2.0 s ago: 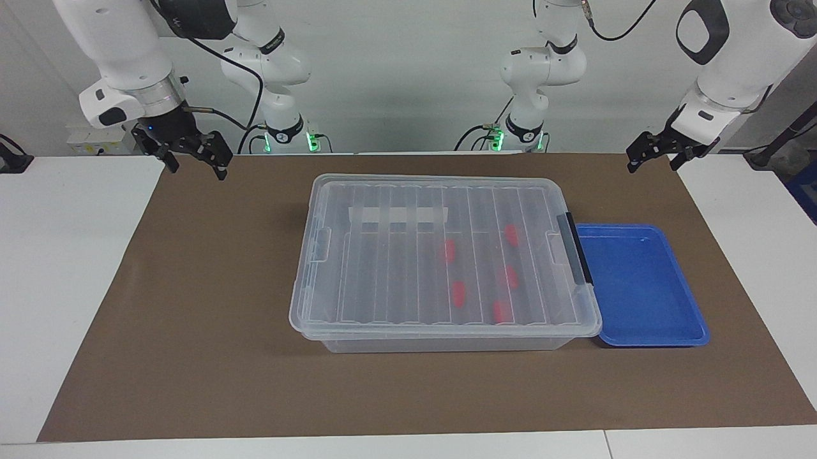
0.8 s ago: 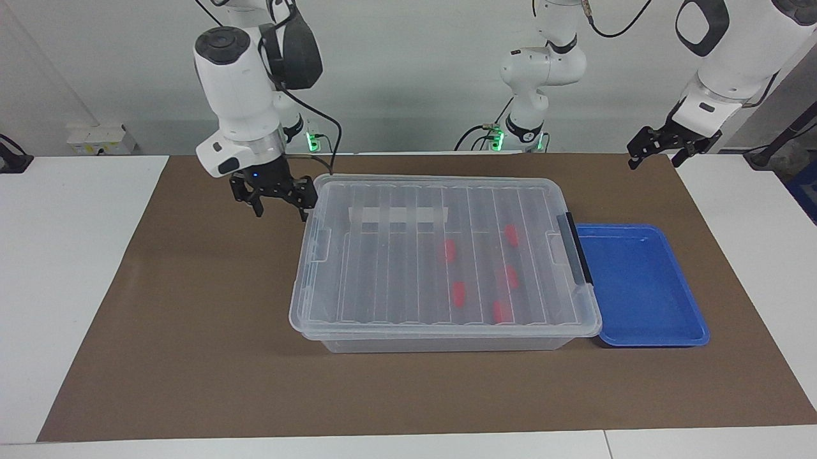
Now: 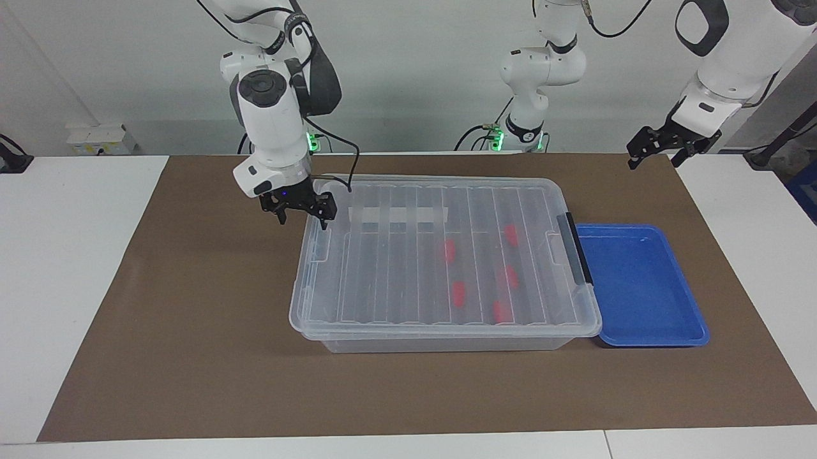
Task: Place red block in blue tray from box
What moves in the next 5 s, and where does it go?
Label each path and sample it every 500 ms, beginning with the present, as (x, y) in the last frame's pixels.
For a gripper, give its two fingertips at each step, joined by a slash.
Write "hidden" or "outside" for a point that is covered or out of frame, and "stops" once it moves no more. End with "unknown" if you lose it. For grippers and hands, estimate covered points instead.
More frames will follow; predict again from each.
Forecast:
clear plastic lid: (442, 252) (411, 252) (367, 251) (341, 252) (334, 252) stops
robot's left gripper: (635, 166)/(675, 163) (638, 166)/(677, 163) (638, 166)/(677, 163) (638, 166)/(677, 163) (638, 165)/(678, 163) (638, 165)/(678, 163) (637, 165)/(677, 163) (615, 180)/(654, 174) (530, 226)/(563, 216) (502, 262)/(533, 252) (491, 276)/(522, 268)
robot's right gripper: (285, 222)/(323, 227) (249, 222)/(285, 225) (207, 226)/(244, 226) (177, 230)/(216, 228) (170, 230)/(210, 228) (168, 221)/(211, 220) (195, 196)/(238, 201) (180, 171)/(226, 177) (179, 167)/(224, 173) stops

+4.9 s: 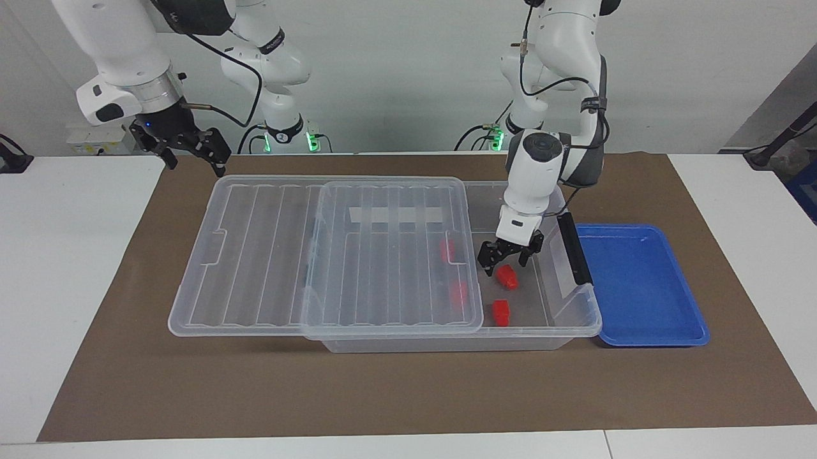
clear plastic lid: (333, 252) (333, 252) (333, 252) (333, 252) (333, 252) (333, 252) (333, 252) (333, 252) (362, 252) (405, 251) (438, 251)
red block: (507, 277) (507, 277) (508, 278) (508, 279) (508, 279) (509, 271) (524, 250) (574, 218) (636, 226) (658, 249) (644, 267)
robot's left gripper: (490, 274)/(521, 266) (497, 278)/(528, 271) (500, 280)/(528, 274) (495, 287)/(522, 281) (500, 285)/(514, 282) (502, 281)/(514, 277) (509, 266)/(520, 262) (570, 216)/(583, 211) (675, 220)/(690, 219) (657, 257)/(671, 256) (642, 271)/(655, 270)
robot's right gripper: (175, 166)/(220, 173) (175, 166)/(219, 173) (175, 166)/(219, 173) (175, 166)/(219, 173) (168, 182)/(189, 186) (176, 215)/(176, 215) (185, 227)/(185, 227) (189, 233)/(189, 233) (216, 234)/(217, 234) (275, 230)/(275, 230) (302, 230)/(302, 230)

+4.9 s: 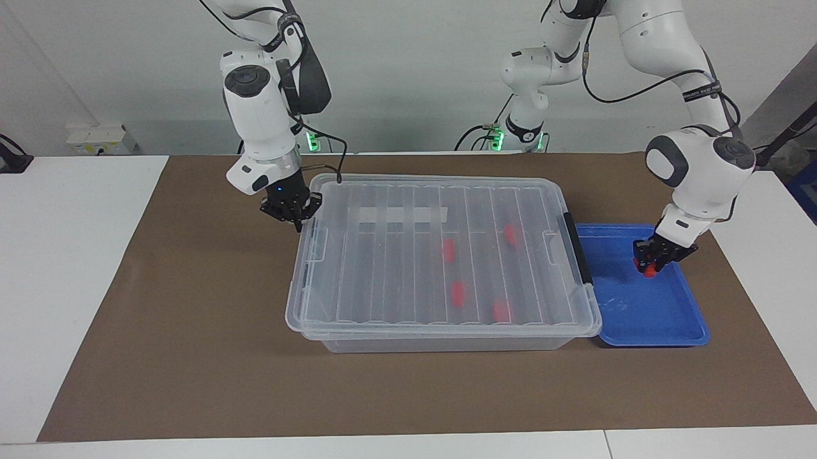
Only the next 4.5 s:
robot's left gripper: (643, 270)/(657, 269) (633, 278)/(646, 277) (629, 280)/(642, 280) (621, 278)/(649, 277) (632, 222)/(671, 220) (634, 179)/(674, 178) (625, 185)/(664, 184) (612, 192)/(651, 191) stops
robot's right gripper: (301, 230)/(301, 230) (303, 230)/(304, 230) (304, 230)/(305, 230) (304, 230)/(305, 230) (306, 230)/(306, 230) (307, 229)/(307, 229) (261, 227)/(270, 227) (198, 200)/(237, 205) (174, 180)/(218, 187) (177, 178)/(221, 185)

